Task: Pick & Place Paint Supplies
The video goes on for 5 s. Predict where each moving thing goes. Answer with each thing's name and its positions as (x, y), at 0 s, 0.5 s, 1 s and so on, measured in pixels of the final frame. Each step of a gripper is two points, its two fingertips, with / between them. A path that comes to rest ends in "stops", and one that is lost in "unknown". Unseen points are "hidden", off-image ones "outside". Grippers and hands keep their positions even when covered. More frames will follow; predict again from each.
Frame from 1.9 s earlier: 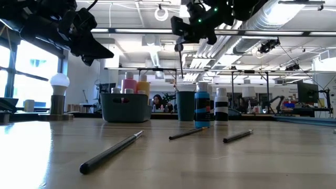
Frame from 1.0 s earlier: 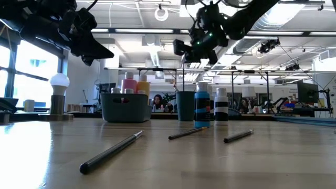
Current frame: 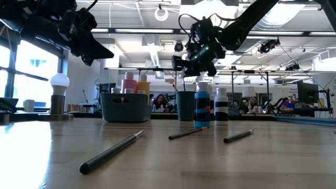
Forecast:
thin black paintbrush: (184, 88) (188, 99) stops
robot's right gripper: (183, 75)/(183, 75) (179, 68)/(183, 69) (172, 29)/(176, 32) outside outside outside outside outside outside (207, 1)/(207, 1) outside

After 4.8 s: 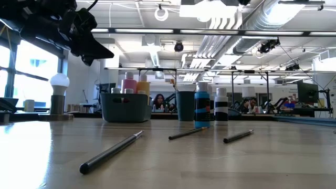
robot's left gripper: (114, 56)/(114, 56) (115, 54)/(115, 54) (123, 39)/(123, 39) (152, 60)/(152, 60) (170, 62)/(170, 62) (172, 70)/(172, 70) (169, 71)/(175, 66) (174, 70)/(173, 63) (171, 72)/(176, 66) (176, 75)/(184, 69) (197, 89)/(207, 85)
robot's right gripper: outside outside (246, 4)/(246, 4) (247, 7)/(247, 7) stops

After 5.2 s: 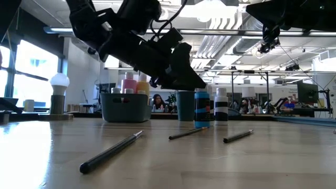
robot's left gripper: (196, 89)/(206, 86) (197, 87)/(207, 83) (197, 87)/(207, 84) (195, 87)/(206, 84) (195, 87)/(206, 84) (197, 87)/(207, 84) (198, 87)/(208, 83) (199, 85)/(209, 81) (203, 95)/(213, 92) (204, 95)/(215, 92) (207, 91)/(217, 88)

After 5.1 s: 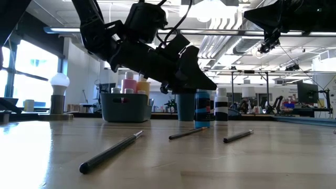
blue paint bottle: (202, 106) (203, 106) (204, 106) (204, 106) (191, 94) (159, 67) (150, 74) (142, 81) (140, 90) (140, 96) (140, 97)
robot's left gripper: (207, 91)/(217, 88) (208, 91)/(215, 89) (208, 92)/(214, 90) (208, 92)/(214, 90) (197, 80)/(202, 79) (164, 57)/(169, 58) (148, 52)/(153, 53) (143, 70)/(148, 70) (146, 82)/(152, 82) (142, 85)/(148, 86) (141, 93)/(147, 93)

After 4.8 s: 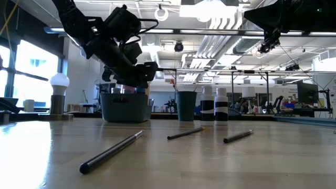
blue paint bottle: (140, 97) hidden hidden hidden (139, 106) stops
robot's left gripper: (142, 87)/(148, 87) (141, 92)/(147, 93) (144, 95)/(152, 95) (142, 93)/(149, 94) (143, 90)/(152, 92) (140, 84)/(154, 88) (149, 73)/(162, 75) (167, 70)/(177, 68) (178, 64)/(183, 60) (179, 68)/(184, 64) (193, 79)/(201, 77)

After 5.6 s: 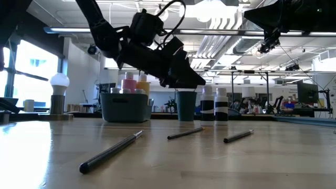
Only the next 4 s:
white paint bottle with black bands: (207, 106) (207, 106) (207, 106) (207, 106) (207, 106) (207, 106) (206, 106) (205, 105) (200, 104)
robot's left gripper: (198, 87)/(206, 84) (203, 90)/(211, 87) (205, 93)/(214, 91) (206, 98)/(215, 96) (207, 96)/(216, 93) (209, 95)/(215, 94) (210, 95)/(214, 94) stops

